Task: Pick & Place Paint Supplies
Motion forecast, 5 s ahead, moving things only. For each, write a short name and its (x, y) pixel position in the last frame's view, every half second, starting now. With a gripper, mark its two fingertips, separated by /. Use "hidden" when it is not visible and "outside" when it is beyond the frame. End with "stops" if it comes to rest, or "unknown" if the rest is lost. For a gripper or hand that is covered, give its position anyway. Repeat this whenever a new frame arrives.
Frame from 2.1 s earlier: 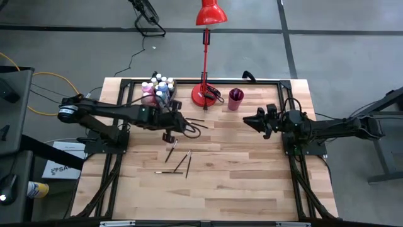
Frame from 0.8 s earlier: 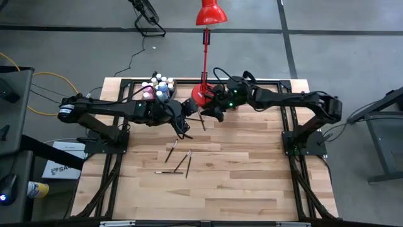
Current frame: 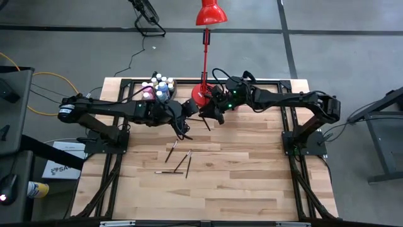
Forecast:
thin black paintbrush: (204, 119) (204, 114) (205, 109) (218, 92) (235, 92) (235, 96) stops
robot's left gripper: (197, 108)/(197, 108) (197, 108)/(197, 108) (194, 100)/(191, 102) (180, 103)/(180, 110) (184, 110)/(184, 116) (183, 111)/(184, 117) (182, 110)/(182, 116) (181, 114)/(180, 119) (180, 115)/(178, 120) (178, 115)/(177, 120) (175, 120)/(175, 122)
robot's right gripper: (199, 115)/(199, 111) (198, 113)/(198, 113) (199, 104)/(199, 104) (225, 80)/(225, 80) (237, 79)/(238, 79) (233, 84)/(238, 82) (237, 82)/(242, 80) (241, 86)/(245, 82) stops

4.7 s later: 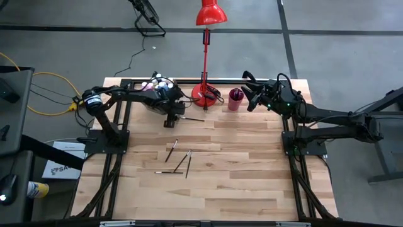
thin black paintbrush: (192, 119) (191, 120) (190, 120) (193, 119) (205, 111) (216, 117) (219, 119) (219, 116) (219, 106) (229, 93) (233, 93)
robot's left gripper: (176, 118)/(175, 123) (175, 121)/(175, 121) (175, 119)/(175, 119) (180, 114)/(180, 114) (192, 98)/(191, 98) (205, 99)/(205, 99) (209, 101)/(209, 101) (209, 101)/(209, 101) (209, 98)/(207, 99) (192, 89)/(190, 97) (187, 105)/(188, 113)
robot's right gripper: (241, 87)/(245, 84) (240, 88)/(244, 85) (240, 90)/(243, 86) (234, 100)/(236, 95) (223, 102)/(226, 98) (220, 104)/(221, 100) (216, 114)/(214, 109) (210, 110)/(209, 108) (209, 103)/(209, 103) (230, 74)/(230, 73) (237, 76)/(238, 76)

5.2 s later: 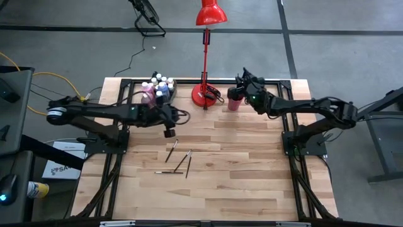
black paintbrush with silver ferrule: (171, 151) (171, 151) (171, 151) (171, 151) (171, 151) (171, 151) (171, 151) (171, 151) (176, 145) (184, 137) (193, 128)
robot's left gripper: (179, 110)/(180, 117) (171, 118)/(173, 125) (167, 123)/(169, 129) (168, 132)/(171, 138) (172, 135)/(175, 140) (174, 135)/(178, 139) (175, 136)/(178, 141) (172, 140)/(176, 144) (172, 141)/(174, 144) (174, 144)/(174, 144) (196, 128)/(196, 128)
robot's right gripper: (236, 78)/(236, 78) (233, 83)/(236, 82) (235, 83)/(238, 82) (233, 89)/(236, 87) (232, 91)/(234, 90) (231, 93)/(234, 91) (231, 94)/(233, 92) (230, 95)/(232, 93) (230, 95)/(232, 93) (230, 95)/(232, 93) (224, 105)/(225, 103)

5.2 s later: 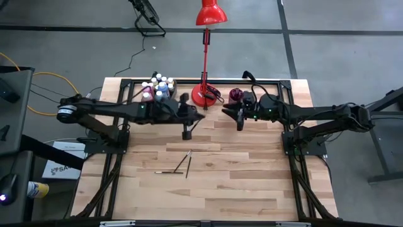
black paintbrush with silver ferrule: (196, 124) (201, 108) (203, 108) (204, 106) (216, 99) (233, 94) (235, 95) stops
robot's left gripper: (204, 118)/(204, 118) (209, 99)/(209, 99) (210, 99)/(210, 99) (210, 100)/(210, 100) (202, 92)/(203, 101) (184, 93)/(186, 104) (181, 108)/(183, 118) (176, 128)/(179, 136) (166, 155)/(164, 164) (153, 167)/(151, 177) (155, 170)/(154, 179)
robot's right gripper: (222, 109)/(223, 106) (217, 110)/(217, 101) (202, 105)/(203, 97) (202, 103)/(202, 102) (212, 90)/(212, 89) (235, 81)/(235, 81) (234, 84)/(238, 83) (235, 86)/(240, 83) (233, 91)/(238, 88) (232, 93)/(236, 90) (231, 94)/(235, 91)

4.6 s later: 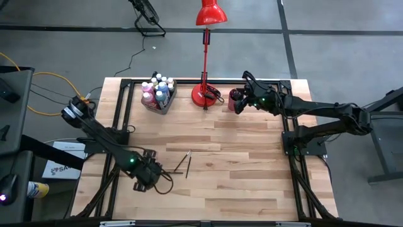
black paintbrush with silver ferrule: (169, 173) (169, 173) (169, 173) (169, 173) (171, 169) (183, 156) (194, 143) (205, 135) (213, 132) (215, 130) (217, 120)
robot's left gripper: (153, 167)/(150, 177) (155, 169)/(153, 178) (155, 168)/(155, 175) (156, 169)/(156, 171) (156, 170)/(156, 170) (158, 166)/(158, 166) (174, 136)/(174, 136) (198, 115)/(198, 115) (203, 114)/(203, 114) (203, 114)/(203, 114) (199, 105)/(197, 107)
robot's right gripper: (232, 93)/(236, 90) (231, 95)/(235, 91) (231, 95)/(235, 91) (231, 95)/(235, 92) (230, 96)/(234, 93) (227, 103)/(230, 99) (222, 117)/(221, 114) (217, 125)/(216, 124) (211, 122)/(207, 121) (207, 121)/(206, 121) (205, 116)/(205, 116)

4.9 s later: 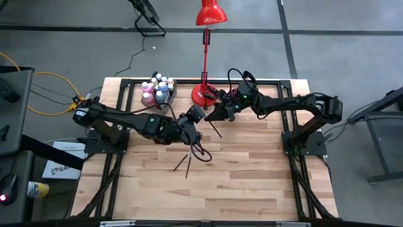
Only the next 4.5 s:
black paintbrush with silver ferrule: (213, 127) (229, 94) (235, 84) (236, 89) (236, 95) stops
robot's left gripper: (202, 111)/(201, 112) (179, 107)/(179, 115) (182, 124)/(185, 130) (183, 126)/(186, 132) (180, 127)/(183, 134) (178, 141)/(182, 146) (183, 149)/(187, 154) (183, 149)/(187, 155) (179, 145)/(183, 150) (180, 141)/(183, 146)
robot's right gripper: (205, 119)/(205, 119) (222, 85)/(222, 85) (236, 74)/(236, 74) (238, 82)/(239, 81) (238, 81)/(242, 80) (236, 91)/(240, 88) stops

